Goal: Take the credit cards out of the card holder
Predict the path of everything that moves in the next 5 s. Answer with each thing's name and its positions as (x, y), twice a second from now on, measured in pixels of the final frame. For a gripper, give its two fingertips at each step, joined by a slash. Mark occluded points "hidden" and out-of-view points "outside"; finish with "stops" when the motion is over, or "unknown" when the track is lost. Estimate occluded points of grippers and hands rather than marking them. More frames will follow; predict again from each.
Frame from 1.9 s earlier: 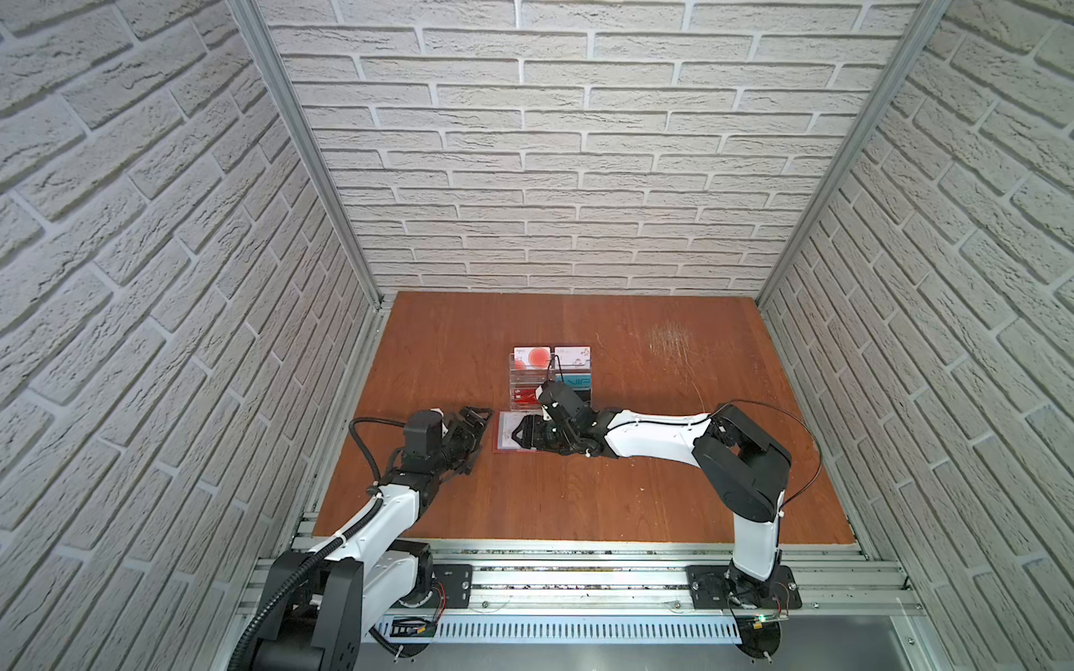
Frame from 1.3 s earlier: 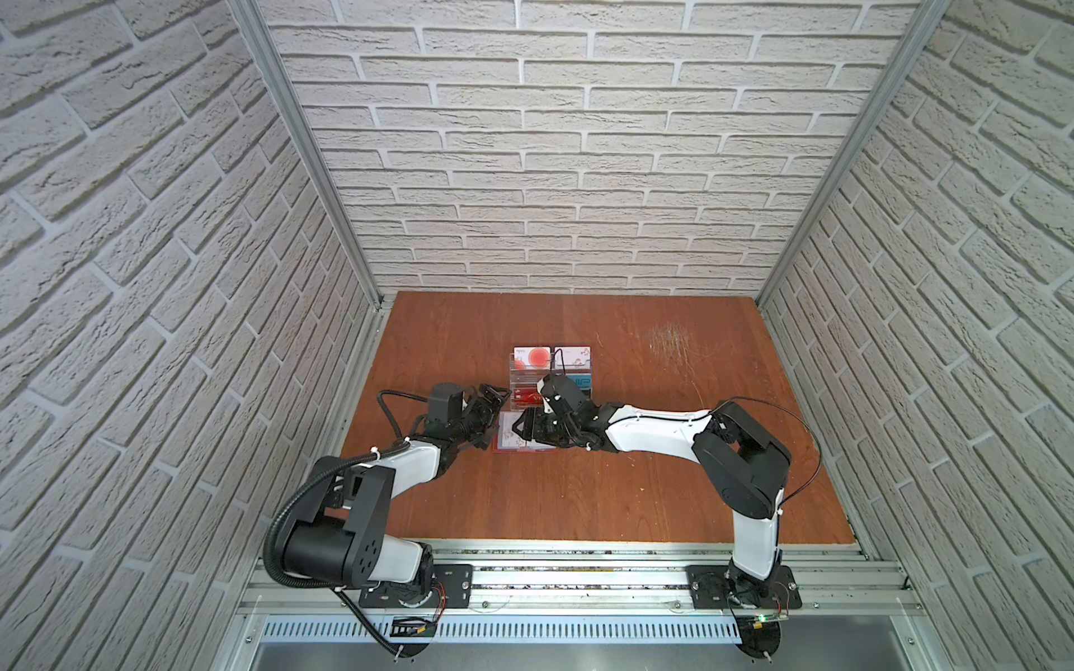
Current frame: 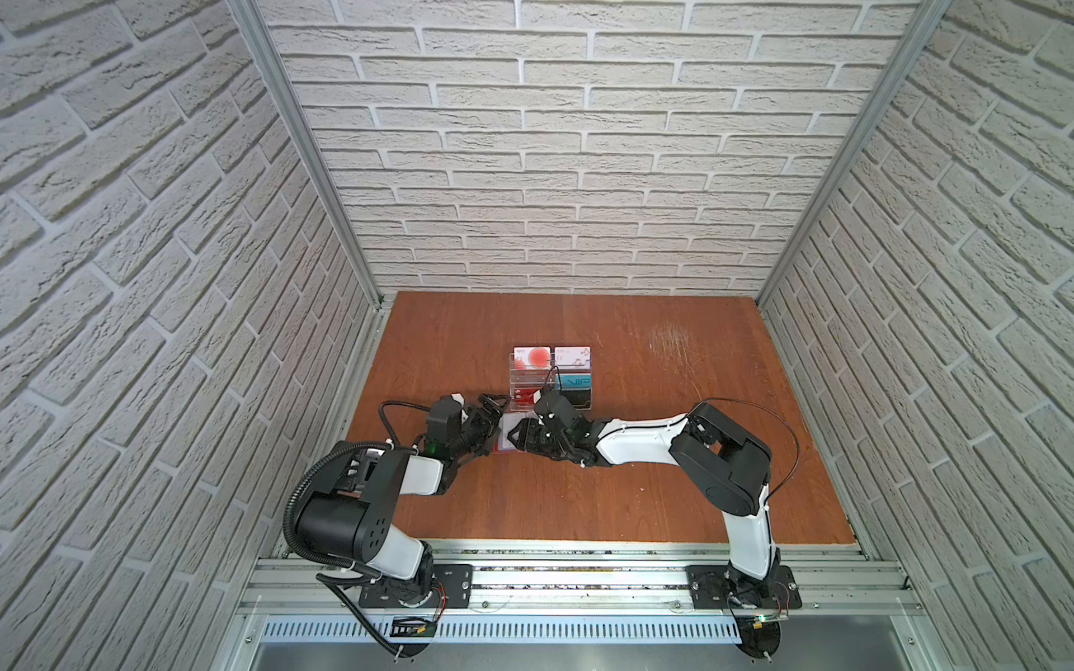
robot's right gripper: (510, 435)/(525, 440) (510, 430)/(519, 434) (516, 430)/(521, 433) (520, 431)/(522, 432) (522, 430)/(523, 430) (525, 429)/(526, 430) stops

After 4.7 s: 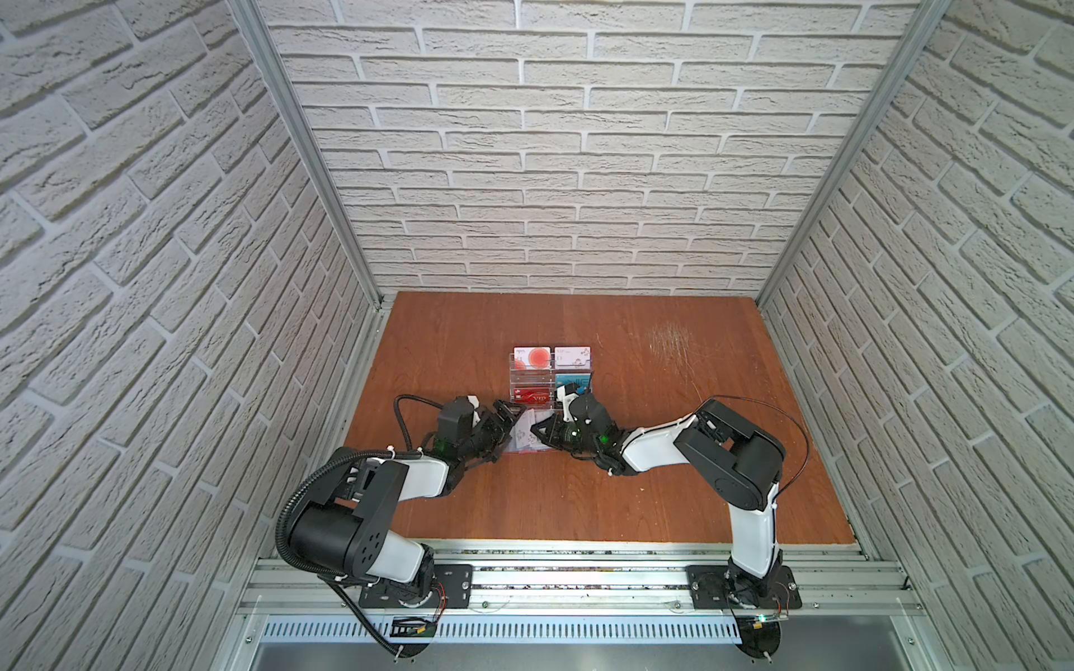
pale pink credit card: (544, 428) (549, 427) (553, 415) (565, 381) (583, 349) (585, 343) (575, 357) stops
robot's left gripper: (509, 436)/(523, 408) (508, 436)/(522, 408) (505, 438)/(519, 410) (500, 423)/(518, 396) (513, 420)/(537, 399) (524, 406)/(550, 387) (529, 401)/(555, 381) (534, 393)/(560, 374) stops
robot's right gripper: (532, 428)/(533, 429) (536, 427)/(537, 427) (551, 421)/(552, 421) (570, 368)/(571, 368) (589, 354)/(589, 353) (595, 343)/(596, 342) (584, 355)/(583, 354) (579, 351)/(579, 351) stops

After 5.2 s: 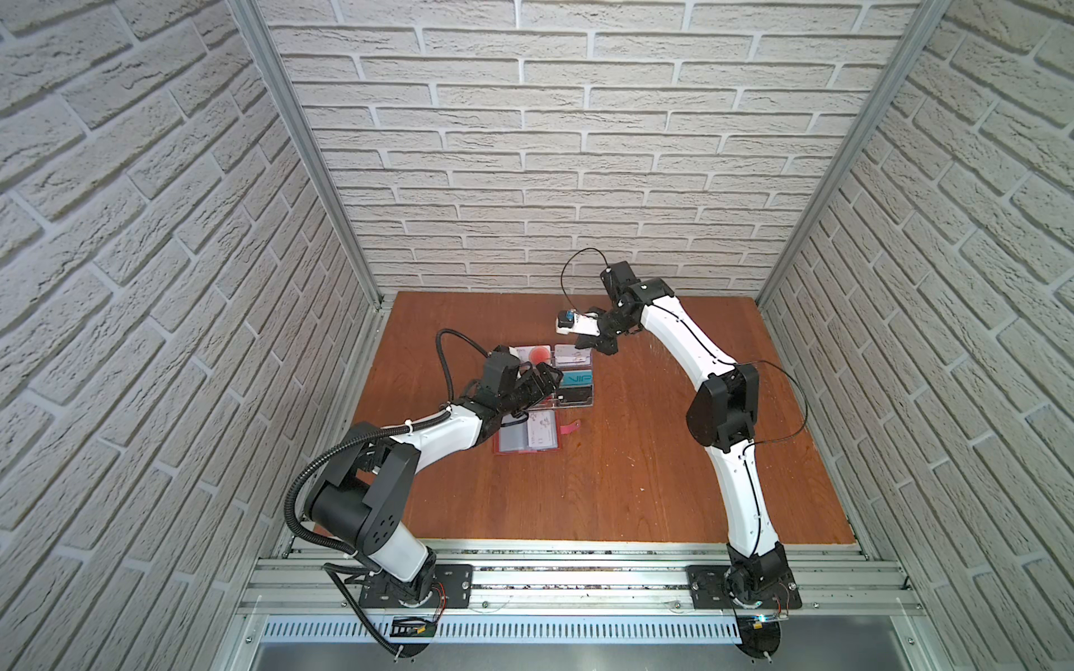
robot's left gripper: (536, 393)/(561, 374) (535, 393)/(560, 373) (535, 394)/(560, 373) (535, 394)/(560, 374) (536, 397)/(562, 377) (536, 392)/(562, 373) (536, 392)/(562, 373) (532, 393)/(558, 374) (524, 399)/(550, 379) (521, 427)/(545, 406) (524, 434)/(547, 411)
robot's right gripper: (580, 346)/(580, 345) (582, 350)/(582, 349) (582, 352)/(582, 347) (582, 343)/(583, 334) (587, 331)/(605, 297) (607, 335)/(639, 325) (591, 360)/(621, 351) (584, 346)/(616, 339) (585, 350)/(618, 344) (578, 410)/(611, 404) (562, 437)/(581, 434)

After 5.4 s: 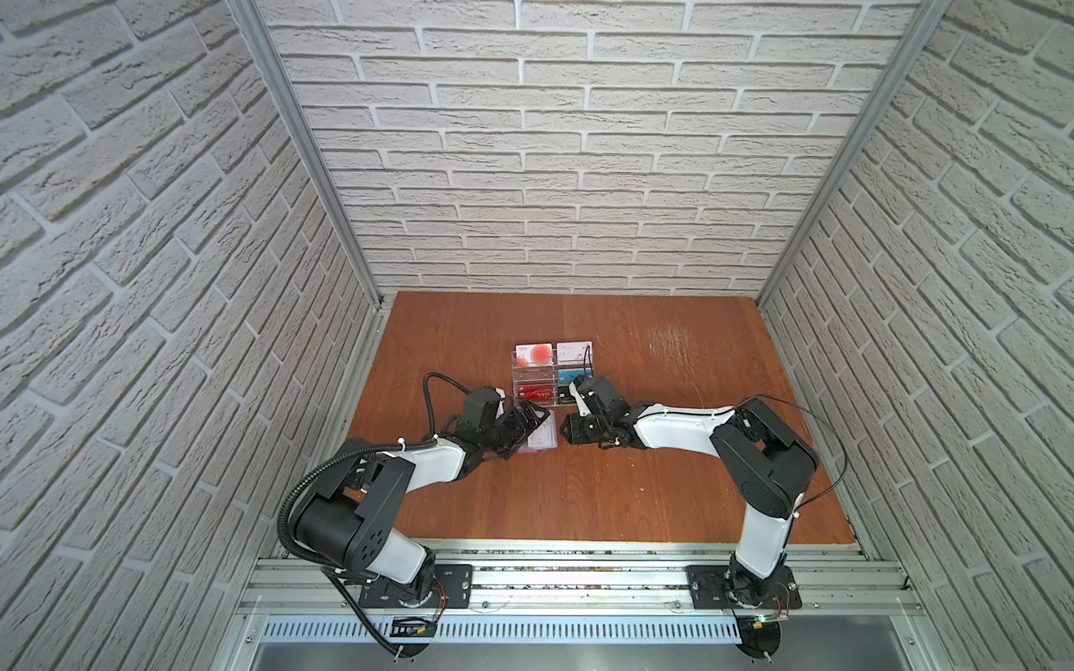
robot's left gripper: (526, 436)/(547, 413) (527, 432)/(547, 410) (529, 430)/(547, 410) (530, 426)/(544, 410) (534, 422)/(539, 417) (535, 420)/(537, 419) (536, 421)/(536, 420) (529, 424)/(530, 424) (520, 427)/(520, 427) stops
robot's right gripper: (560, 431)/(571, 430) (559, 428)/(563, 428) (558, 427)/(559, 427) (553, 425)/(555, 425) (553, 424)/(553, 424) (552, 424)/(553, 424) (551, 423)/(553, 423) (551, 423)/(552, 423) (550, 423)/(551, 423) (550, 424)/(551, 424) (548, 431)/(558, 431)

